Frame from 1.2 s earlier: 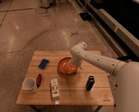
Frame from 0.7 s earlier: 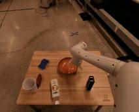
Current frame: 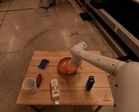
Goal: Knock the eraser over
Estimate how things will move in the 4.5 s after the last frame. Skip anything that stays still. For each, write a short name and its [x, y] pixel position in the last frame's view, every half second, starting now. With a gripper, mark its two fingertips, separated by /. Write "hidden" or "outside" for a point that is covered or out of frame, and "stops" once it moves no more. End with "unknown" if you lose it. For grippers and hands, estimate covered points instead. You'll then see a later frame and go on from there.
robot's right gripper: [80, 69]/[67, 65] [80, 69]/[67, 65] [81, 67]/[68, 63] [90, 64]/[77, 59] [96, 69]/[82, 64] [96, 75]/[82, 69] [97, 78]/[83, 71] [95, 79]/[80, 73] [94, 80]/[80, 74] [91, 84]/[76, 78]

